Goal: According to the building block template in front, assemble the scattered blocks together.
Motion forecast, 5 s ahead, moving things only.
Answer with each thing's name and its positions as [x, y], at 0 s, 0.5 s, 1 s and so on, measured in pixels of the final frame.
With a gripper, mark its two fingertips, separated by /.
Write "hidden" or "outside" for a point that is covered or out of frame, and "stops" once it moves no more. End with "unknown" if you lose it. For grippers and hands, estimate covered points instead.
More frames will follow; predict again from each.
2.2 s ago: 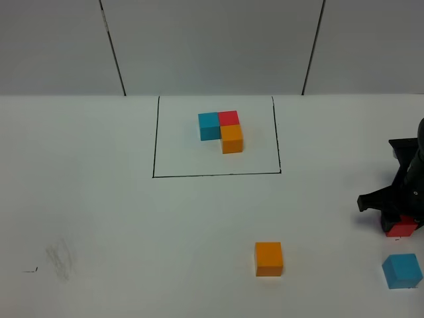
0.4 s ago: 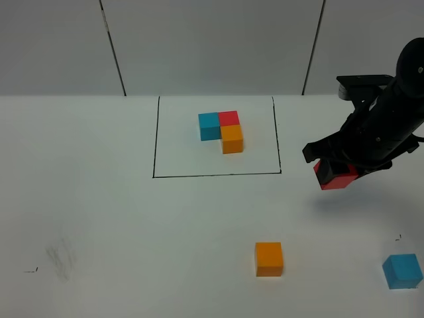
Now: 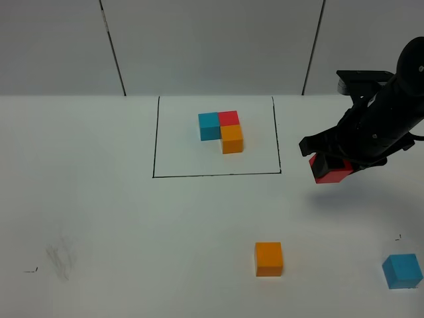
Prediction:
red block: [331, 166] [319, 156] [313, 155] [316, 165] [319, 176] [299, 177] [293, 177] [291, 179] [284, 193] [277, 200] [269, 208]
black robot gripper: [317, 176]/[354, 170] [305, 166]/[342, 161] [299, 164]/[335, 160] [302, 175]/[337, 170] [305, 185]/[338, 180] [285, 187]/[317, 180] [279, 187]/[310, 180] [278, 190]/[308, 182] [271, 203]/[301, 195] [263, 211]/[293, 202] [257, 218]/[286, 212]

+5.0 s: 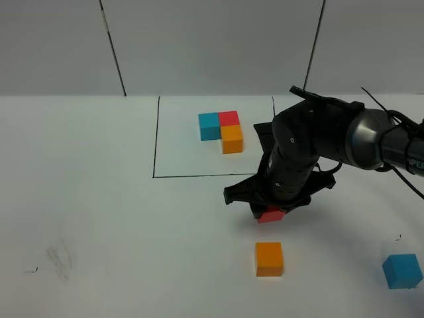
red block: [269, 207] [274, 217] [272, 221] [270, 222] [271, 223] [275, 222] [279, 218] [276, 222] [271, 231] [266, 234] [263, 235]
black robot gripper: [256, 217]/[286, 211] [262, 227]/[291, 222] [259, 231]/[289, 227] [257, 233]/[287, 227] [258, 234]/[287, 227] [263, 232]/[291, 226] [264, 228]/[294, 225] [262, 233]/[291, 230] [256, 240]/[285, 238] [251, 244]/[281, 241] [247, 244]/[278, 242]

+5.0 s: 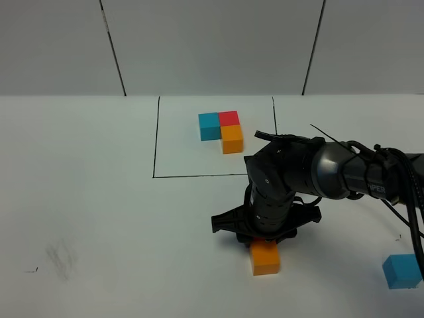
black robot gripper: [247, 244]/[278, 242] [248, 243]/[278, 239] [243, 241]/[285, 234] [233, 241]/[297, 228] [230, 201]/[307, 180] [287, 166]/[345, 146] [372, 145]/[396, 129] [420, 133]/[423, 119] outside outside outside

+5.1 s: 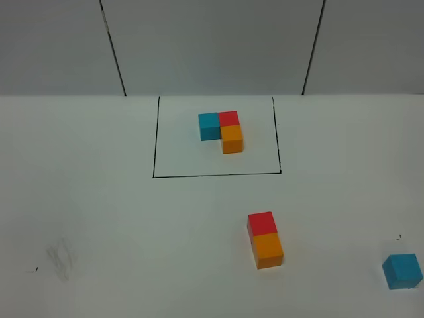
black robot gripper: outside outside [414, 241]/[423, 235] [412, 258]/[423, 251] [408, 270]/[423, 263] [403, 264]/[423, 259] [399, 262]/[423, 257] [397, 262]/[423, 257] [395, 264]/[423, 258] [387, 271]/[423, 267] [382, 276]/[423, 271]

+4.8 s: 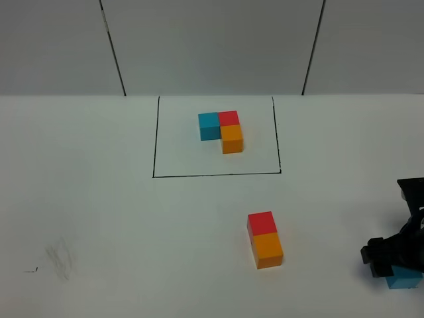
blue block: [402, 271] [402, 271] [402, 271] [400, 272] [398, 272] [399, 274] [409, 269] [397, 248] [373, 223] [347, 197] [296, 183]
black robot gripper: [382, 276]/[423, 271] [381, 277]/[423, 272] [380, 278]/[423, 273] [385, 277]/[421, 275] [387, 277]/[419, 276] [387, 279]/[420, 276] [396, 274]/[423, 266] [387, 257]/[406, 242] [366, 236]/[381, 214] [343, 215]/[352, 186] [295, 202]/[299, 170]

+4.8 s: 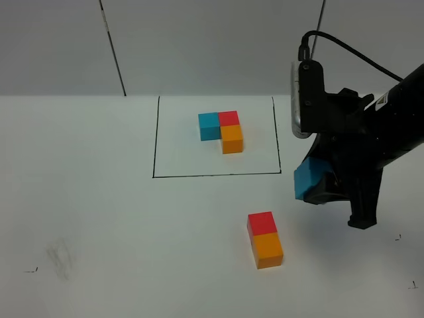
blue block: [313, 180] [259, 189] [220, 196] [218, 196] [220, 201] [230, 201] [229, 213] [223, 218] [223, 225] [227, 226] [232, 226]
black robot gripper: [311, 199]/[319, 168] [262, 207]/[257, 177] [223, 212]/[217, 184] [221, 211]/[215, 184] [222, 215]/[218, 189] [229, 215]/[231, 190] [226, 227]/[230, 202] [220, 232]/[225, 207] [220, 239]/[225, 214] [225, 240]/[228, 214] [230, 240]/[233, 215]

